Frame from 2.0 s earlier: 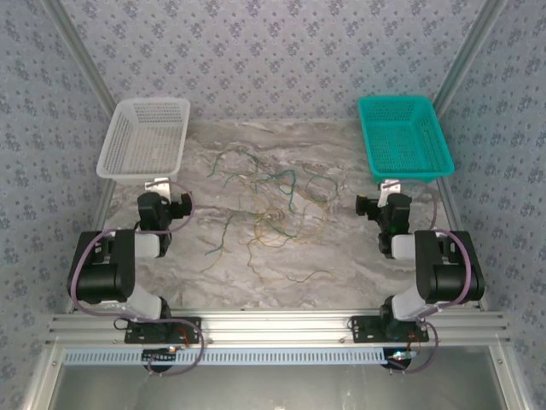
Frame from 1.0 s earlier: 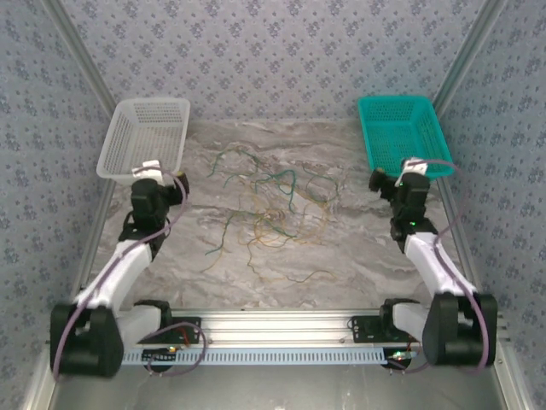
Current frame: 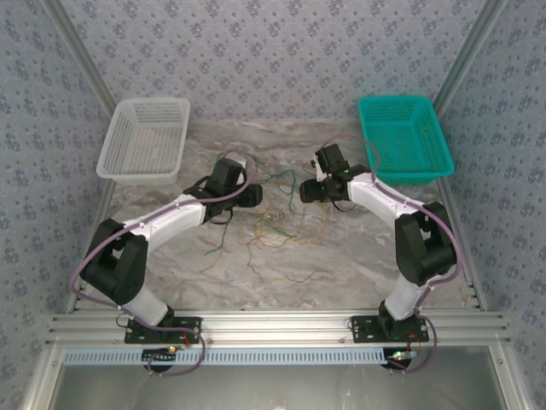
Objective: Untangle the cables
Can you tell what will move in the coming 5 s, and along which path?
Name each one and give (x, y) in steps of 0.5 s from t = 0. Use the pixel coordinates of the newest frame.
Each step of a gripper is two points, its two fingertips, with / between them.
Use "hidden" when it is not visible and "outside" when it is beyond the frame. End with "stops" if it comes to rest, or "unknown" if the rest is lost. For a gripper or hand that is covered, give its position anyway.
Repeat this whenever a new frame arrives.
green cable: (321, 185) (321, 185) (321, 185) (316, 177) (305, 158) (294, 159) (284, 170) (283, 174) (280, 177) (275, 180) (276, 189)
yellow cable: (325, 190) (325, 190) (325, 190) (319, 183) (306, 164) (295, 166) (286, 175) (284, 179) (283, 183) (281, 188) (282, 195)
robot's left gripper: (240, 192)/(258, 192) (238, 192)/(255, 192) (234, 193)/(252, 193) (231, 192)/(249, 192) (222, 172)/(241, 172) (235, 159)/(250, 166) (250, 164)/(260, 178) (249, 162)/(259, 177) (261, 170)/(268, 179) (252, 168)/(253, 168) (246, 170)/(246, 170)
robot's right gripper: (306, 195)/(324, 193) (331, 188)/(344, 190) (337, 185)/(337, 186) (336, 174)/(336, 174) (326, 150)/(327, 150) (310, 148)/(310, 148) (296, 157)/(297, 157) (298, 159)/(299, 159) (295, 162)/(295, 162) stops

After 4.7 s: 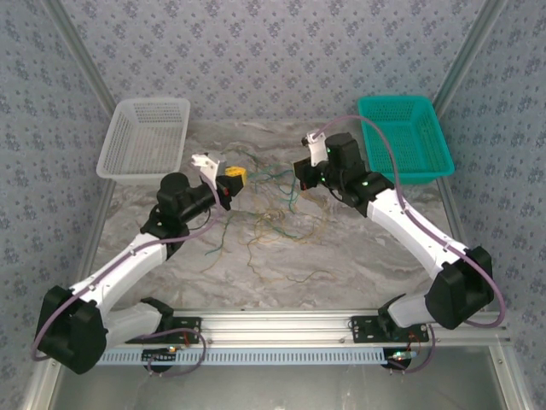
green cable: (273, 182) (279, 194) (284, 206) (290, 219) (289, 215) (272, 193) (259, 153) (225, 122) (193, 98) (168, 114) (152, 141)
yellow cable: (280, 190) (284, 199) (287, 208) (291, 218) (290, 217) (289, 194) (321, 149) (376, 127) (397, 133) (394, 143) (389, 145)
robot's left gripper: (244, 170)/(245, 171) (248, 171)/(248, 172) (260, 184)/(260, 185) (266, 197)/(266, 198) (269, 197)/(269, 198) (244, 182)/(244, 183) (215, 162)/(215, 162) (164, 136)/(165, 137) (155, 123)/(156, 123) (116, 117)/(117, 117) (121, 139)/(122, 139)
robot's right gripper: (296, 165)/(296, 164) (299, 165)/(300, 165) (295, 170)/(307, 164) (277, 193)/(283, 182) (268, 196)/(268, 196) (302, 160)/(302, 159) (355, 134)/(355, 134) (410, 125)/(411, 125) (418, 117)/(419, 117) (418, 117)/(419, 117) (410, 118)/(410, 118)

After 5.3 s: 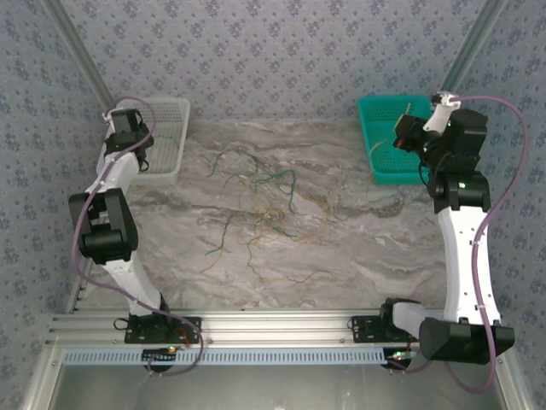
yellow cable: (384, 143) (378, 120) (377, 115) (405, 80) (423, 104) (402, 131) (407, 130) (389, 146) (386, 146) (386, 142) (386, 141)
robot's left gripper: (118, 143)/(139, 133) (172, 145)/(197, 140) (208, 178)/(230, 179) (218, 169)/(239, 171) (219, 173)/(240, 175) (221, 180)/(242, 181) (220, 183)/(241, 184) (222, 187)/(242, 189) (234, 175)/(254, 177) (236, 173)/(256, 177) (239, 174)/(261, 178)
robot's right gripper: (402, 119)/(402, 119) (395, 92)/(396, 92) (391, 99)/(391, 99) outside (451, 57)/(451, 57) (426, 101)/(426, 101) (454, 61)/(455, 61) (413, 126)/(414, 126) (420, 137)/(421, 138) (415, 128)/(415, 128) (395, 123)/(410, 133)

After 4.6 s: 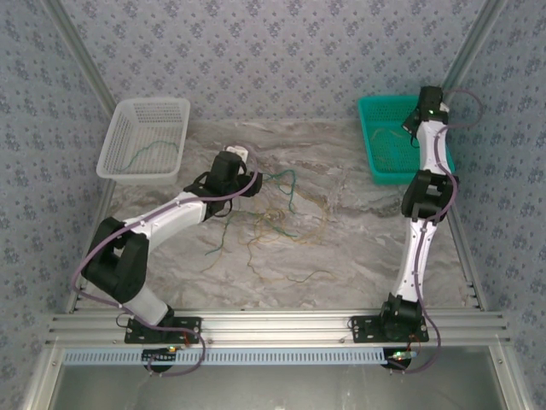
green cable: (246, 225) (246, 225) (246, 225) (246, 225) (246, 225) (246, 225) (243, 223) (236, 217) (240, 181) (262, 157) (268, 154)
yellow cable: (247, 234) (247, 234) (247, 234) (247, 234) (247, 234) (247, 234) (245, 232) (240, 225) (243, 192) (264, 167) (270, 162)
yellow cable: (273, 258) (273, 258) (273, 258) (273, 258) (273, 258) (273, 258) (274, 257) (277, 255) (281, 248) (284, 240) (286, 240)
robot's left gripper: (237, 173)/(257, 176) (238, 172)/(260, 176) (219, 172)/(242, 173) (240, 214)/(258, 218) (242, 214)/(256, 218) (218, 203)/(233, 204) (214, 209)/(230, 209) (201, 200)/(218, 199) (193, 180)/(212, 180) (206, 170)/(220, 177) (224, 166)/(235, 182)
robot's right gripper: (417, 130)/(418, 130) (393, 120)/(409, 131) (383, 119)/(407, 130) (314, 206)/(323, 205) (294, 223)/(302, 219) (271, 231)/(277, 225) (271, 226)/(271, 225) (268, 213)/(268, 213) (280, 186)/(280, 186) (301, 167)/(301, 167) (307, 167)/(308, 166)

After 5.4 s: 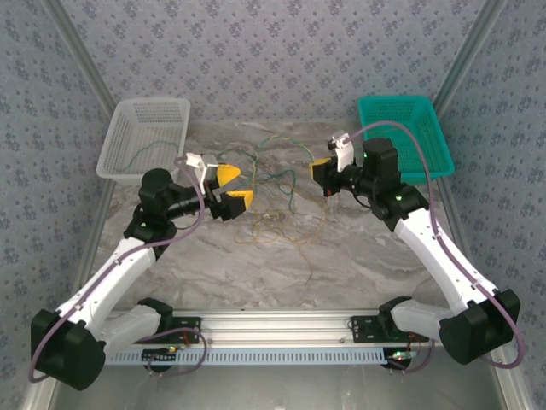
green cable: (270, 153) (270, 154) (269, 159) (265, 155) (262, 154) (260, 151) (261, 152) (260, 150) (256, 150) (244, 155) (224, 153)
yellow cable: (272, 161) (272, 161) (270, 167) (266, 164) (263, 162) (261, 160) (262, 160) (261, 159) (258, 158) (255, 162) (266, 161)
yellow cable: (286, 240) (286, 240) (286, 240) (286, 239) (288, 238) (292, 237) (293, 237) (293, 237) (293, 237) (292, 236) (284, 228)
robot's left gripper: (240, 172)/(252, 192) (242, 180)/(245, 183) (241, 179)/(242, 180) (242, 173)/(243, 173) (245, 171)/(246, 172) (243, 172)/(244, 172) (242, 172)/(243, 173) (242, 172)/(243, 172) (242, 171)/(243, 171) (213, 169)/(214, 169) (182, 166)/(183, 166)
robot's right gripper: (311, 166)/(311, 166) (310, 170)/(310, 169) (306, 174)/(320, 165) (293, 162)/(305, 159) (257, 174)/(266, 177) (246, 171)/(255, 173) (254, 172)/(261, 174) (247, 172)/(254, 173) (242, 171)/(245, 172) (249, 169)/(249, 169) (289, 155)/(289, 155)

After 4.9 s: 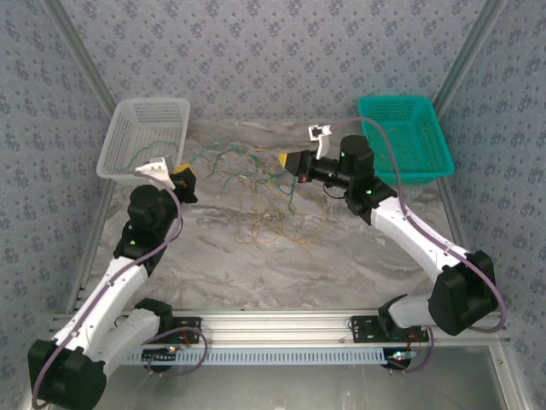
green cable: (228, 155) (209, 143) (175, 131) (165, 129) (160, 131) (156, 133) (154, 138) (152, 145) (149, 147) stops
yellow cable: (260, 163) (290, 154) (338, 154) (349, 155) (351, 156) (354, 157) (353, 161) (352, 165) (352, 166) (349, 171) (344, 184)
yellow cable: (286, 230) (276, 222) stops
robot's left gripper: (187, 166)/(188, 166) (157, 164)/(158, 164) (137, 164)/(138, 163) (130, 148)/(131, 148) (112, 133)/(113, 132) (117, 136)/(119, 136) (150, 153)/(151, 153) (156, 159)/(157, 159) (150, 160)/(165, 158) (131, 155)/(162, 148) (183, 185)/(212, 182)
robot's right gripper: (281, 156)/(281, 156) (319, 147)/(320, 147) (350, 143)/(351, 143) (372, 129)/(373, 129) (377, 132)/(377, 132) (374, 136)/(375, 136) (371, 143)/(371, 143) (368, 148)/(368, 148) (367, 149)/(368, 149) (360, 151)/(360, 151) (354, 141)/(355, 141)

